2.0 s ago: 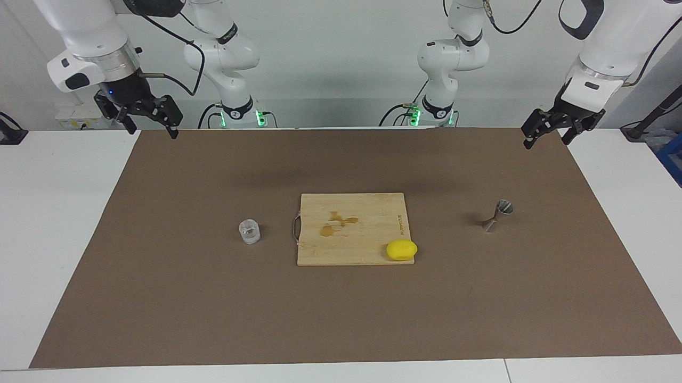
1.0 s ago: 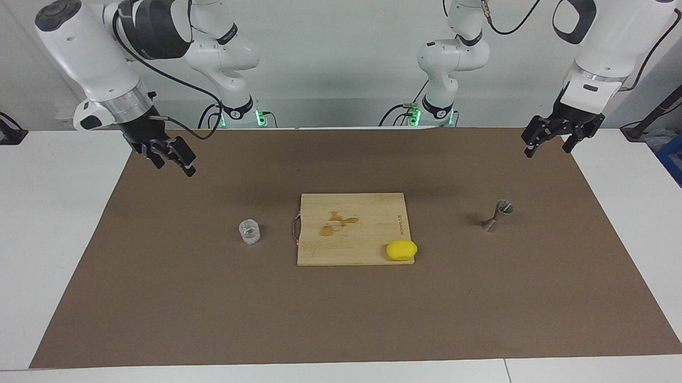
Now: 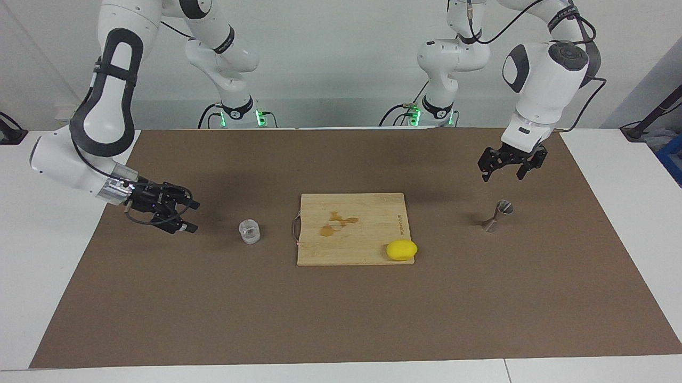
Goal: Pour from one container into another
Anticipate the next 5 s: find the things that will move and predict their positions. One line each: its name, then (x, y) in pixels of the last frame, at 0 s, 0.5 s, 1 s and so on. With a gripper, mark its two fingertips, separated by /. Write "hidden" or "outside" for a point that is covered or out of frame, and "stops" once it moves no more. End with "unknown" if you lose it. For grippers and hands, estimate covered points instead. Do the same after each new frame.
robot's left gripper: (487, 179)/(519, 177) (479, 176)/(512, 175) (477, 167)/(502, 171) (505, 165)/(524, 180) (512, 166)/(528, 191) (508, 170)/(519, 200) (514, 171)/(523, 203) (516, 178)/(527, 208) (513, 184)/(525, 211) (501, 189)/(515, 214) (498, 193)/(513, 217)
robot's right gripper: (198, 208)/(196, 229) (218, 219)/(208, 247) (236, 218)/(229, 246) (244, 215)/(238, 243) (249, 217)/(244, 243) (254, 217)/(249, 244) (256, 224)/(253, 240) (256, 225)/(254, 239) (255, 225)/(252, 239) (253, 219)/(250, 235) (255, 213)/(253, 229)

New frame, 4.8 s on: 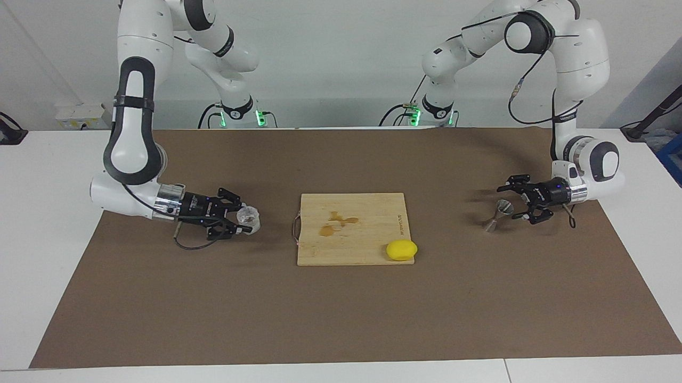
small clear cup: (248, 219) (251, 219) (250, 218) (250, 217) (252, 215) (253, 214) (253, 213) (253, 212) (258, 211) (273, 208) (286, 206)
metal jigger: (498, 215) (498, 215) (497, 215) (496, 215) (488, 214) (462, 208) (425, 201) (386, 200) (348, 203) (342, 207) (339, 211)
robot's left gripper: (500, 191)/(514, 216) (496, 194)/(511, 218) (493, 195)/(507, 219) (494, 201)/(502, 214) (488, 201)/(496, 215) (463, 192)/(468, 207) (422, 184)/(427, 200) (382, 186)/(386, 202) (341, 189)/(347, 204) (333, 196)/(339, 210) (330, 200)/(337, 213)
robot's right gripper: (255, 214)/(253, 229) (257, 213)/(255, 229) (256, 214)/(253, 230) (256, 211)/(253, 227) (260, 209)/(256, 226) (261, 209)/(257, 225) (261, 205)/(256, 222) (261, 205)/(256, 222) (266, 204)/(262, 221) (280, 202)/(277, 219) (292, 200)/(291, 215)

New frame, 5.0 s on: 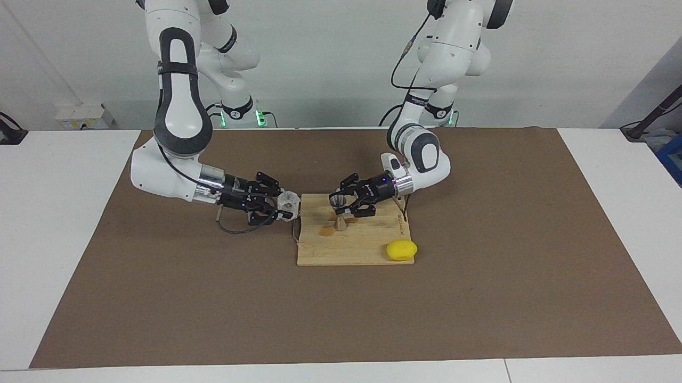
small clear cup: (288, 205) (296, 204) (299, 203) (305, 200) (314, 196) (318, 195) (321, 194) (323, 195) (326, 196) stops
robot's left gripper: (330, 200)/(337, 213) (331, 200)/(337, 213) (336, 199)/(347, 221) (352, 205)/(366, 229) (387, 197)/(400, 219) (431, 185)/(442, 206) (476, 175)/(484, 194) (521, 163)/(525, 182) (533, 141)/(538, 163) (513, 130)/(527, 157) (489, 133)/(517, 156)
robot's right gripper: (293, 199)/(293, 215) (301, 198)/(301, 213) (302, 197)/(303, 212) (308, 195)/(309, 209) (316, 193)/(318, 207) (318, 193)/(320, 207) (320, 191)/(323, 206) stops

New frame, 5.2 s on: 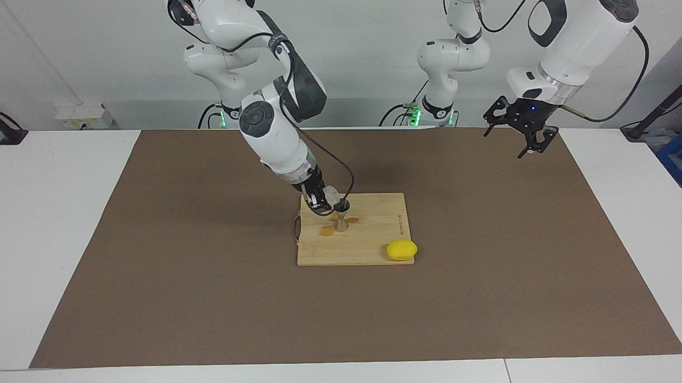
robot's left gripper: (489, 135)/(520, 154) (491, 139)/(525, 151) (507, 139)/(541, 150) (520, 139)/(554, 147) (523, 143)/(558, 145) (523, 160)/(557, 161) (526, 160)/(560, 158) (530, 159)/(564, 157) stops

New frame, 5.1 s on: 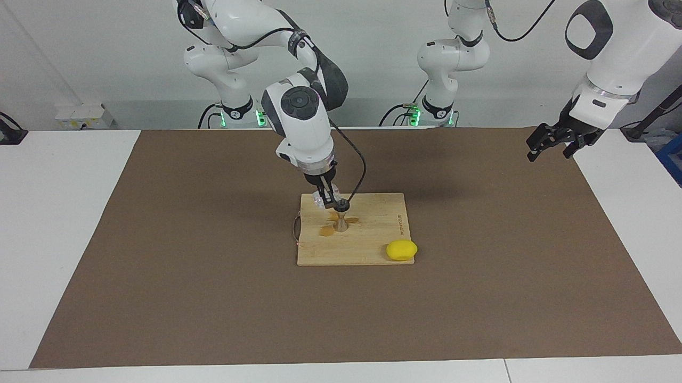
small clear cup: (327, 196) (330, 195) (327, 195) (305, 206) (262, 219) (240, 222) (240, 228) stops
robot's right gripper: (325, 192)/(330, 206) (329, 191)/(332, 205) (326, 192)/(329, 208) (307, 202)/(307, 219) (266, 215)/(263, 232) (247, 215)/(243, 231) (246, 222)/(243, 237) (244, 227)/(240, 241) (243, 226)/(239, 240) (246, 224)/(243, 237) (246, 223)/(243, 236)

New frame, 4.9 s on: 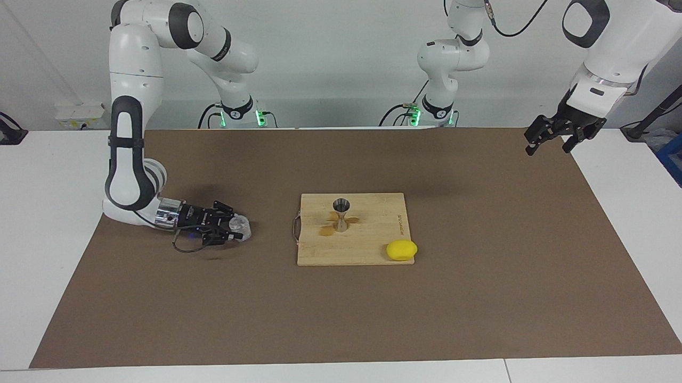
robot's right gripper: (246, 223)/(243, 236) (246, 223)/(243, 236) (243, 217)/(238, 241) (240, 214)/(235, 239) (225, 199)/(222, 225) (199, 188)/(210, 209) (174, 185)/(199, 197) (143, 148)/(178, 156) (134, 131)/(172, 135) (144, 129)/(183, 133) (128, 128)/(167, 132)

